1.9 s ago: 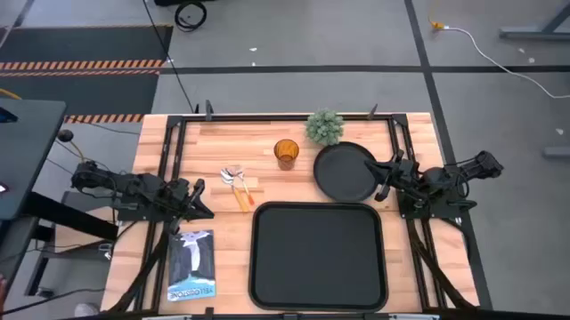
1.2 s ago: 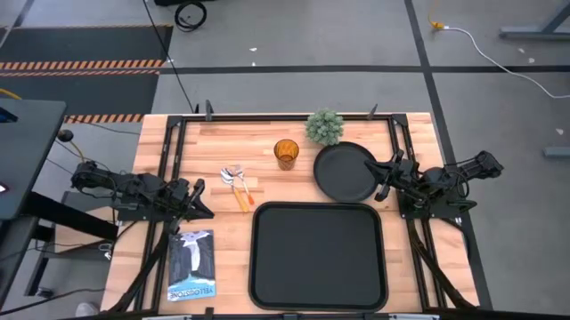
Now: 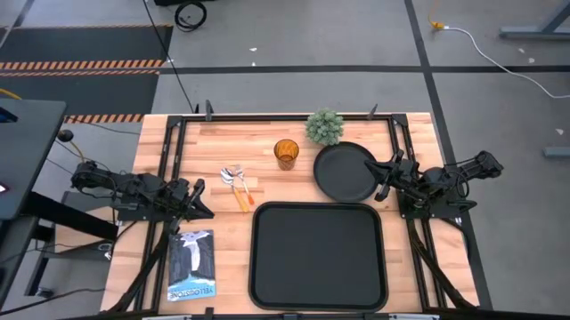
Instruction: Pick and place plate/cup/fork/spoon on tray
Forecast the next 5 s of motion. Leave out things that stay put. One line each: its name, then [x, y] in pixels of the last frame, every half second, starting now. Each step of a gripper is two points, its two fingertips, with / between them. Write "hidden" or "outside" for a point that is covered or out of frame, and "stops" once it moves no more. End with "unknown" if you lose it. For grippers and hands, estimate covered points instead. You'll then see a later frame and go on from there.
robot's left gripper: [214, 216]/[213, 218] [214, 216]/[213, 218] [210, 211]/[209, 213] [211, 208]/[210, 210] [198, 225]/[196, 227] [220, 196]/[218, 201] [231, 176]/[232, 182] [236, 181]/[236, 188] [282, 164]/[283, 170] [282, 148]/[283, 153] [277, 133]/[281, 139]
robot's right gripper: [364, 162]/[365, 161] [364, 162]/[365, 161] [364, 162]/[365, 161] [364, 162]/[365, 161] [366, 159]/[367, 158] [371, 156]/[371, 155] [372, 148]/[372, 148] [357, 162]/[358, 162] [348, 160]/[348, 160] [339, 161]/[339, 160] [336, 161]/[337, 160]

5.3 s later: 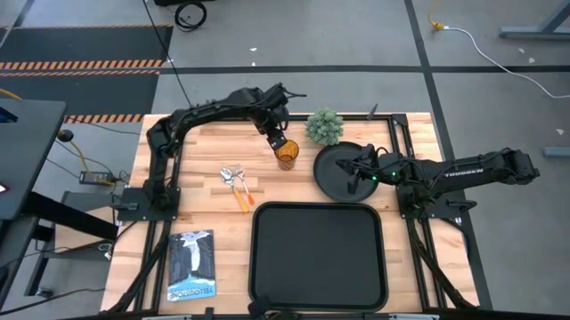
amber plastic cup: [286, 155] [286, 155] [285, 155] [283, 158] [281, 165] [289, 194] [304, 226] [312, 228] stops
robot's left gripper: [277, 135]/[281, 142] [277, 142]/[281, 149] [275, 142]/[278, 148] [278, 147]/[278, 148] [279, 153]/[279, 154] [290, 180]/[290, 181] [306, 211]/[306, 212] [312, 213]/[312, 214] [315, 208]/[315, 214] [311, 206]/[309, 217] [313, 201]/[310, 213]

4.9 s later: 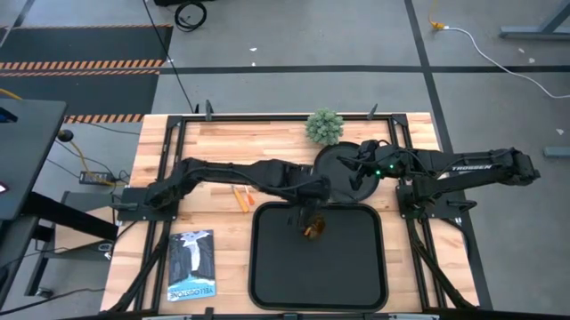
robot's left gripper: [314, 198]/[311, 211] [298, 213]/[294, 225] [290, 212]/[286, 225] [283, 210]/[281, 223] [275, 218]/[273, 230] [279, 205]/[280, 217] [278, 213]/[279, 224] [280, 213]/[281, 223] [290, 215]/[291, 225] [296, 225]/[296, 233] [292, 229]/[294, 237]
robot's right gripper: [341, 161]/[342, 160] [340, 161]/[341, 160] [340, 161]/[341, 160] [339, 160]/[340, 159] [339, 161]/[340, 160] [334, 151]/[334, 149] [333, 151]/[333, 150] [333, 151]/[333, 149] [333, 151]/[333, 149] [326, 156]/[326, 155] [329, 160]/[329, 159]

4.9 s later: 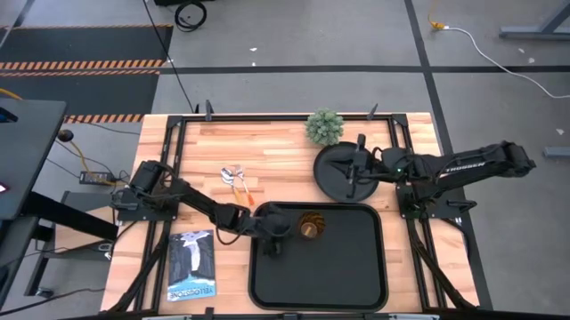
amber plastic cup: [312, 225] [319, 225] [327, 225] [331, 225] [335, 225] [339, 224] [341, 224] [341, 224] [349, 223] [366, 223] [366, 223]
robot's left gripper: [292, 229]/[294, 236] [300, 230]/[302, 237] [307, 227]/[310, 235] [315, 228]/[317, 235] [319, 227]/[322, 234] [324, 224]/[327, 231] [324, 232]/[326, 238] [325, 228]/[327, 235] [332, 227]/[334, 234] [341, 223]/[344, 230] [329, 221]/[331, 228]
robot's right gripper: [327, 161]/[327, 160] [331, 166]/[331, 164] [333, 168]/[334, 166] [333, 168]/[334, 166] [333, 168]/[334, 166] [333, 168]/[334, 166] [335, 167]/[336, 166] [340, 166]/[340, 164] stops

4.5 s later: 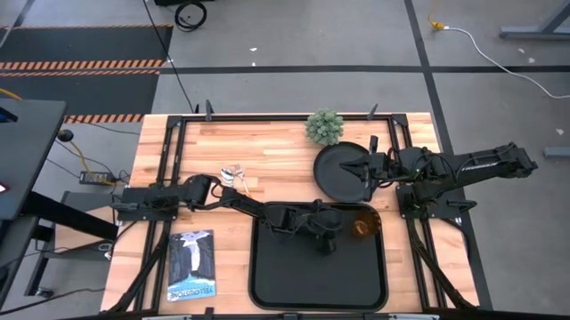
robot's left gripper: [341, 223]/[344, 230] [329, 221]/[331, 228] [313, 203]/[314, 206] [292, 200]/[292, 201] [284, 188]/[284, 189] [281, 184]/[281, 185] [296, 173]/[300, 176] [308, 172]/[316, 176] [309, 169]/[317, 173] [312, 169]/[319, 173] [310, 173]/[317, 178]

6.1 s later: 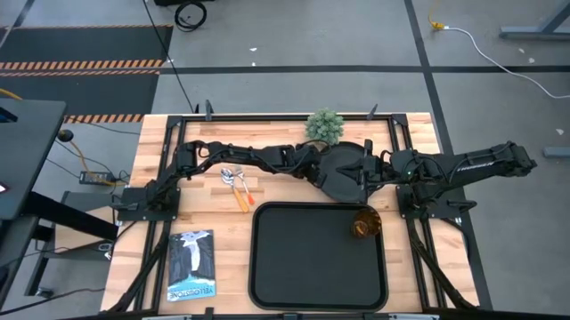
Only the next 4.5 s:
round black plate: [346, 172] [346, 171] [346, 171] [347, 171] [347, 171] [345, 178] [341, 190] [337, 192] [332, 193] [329, 196]

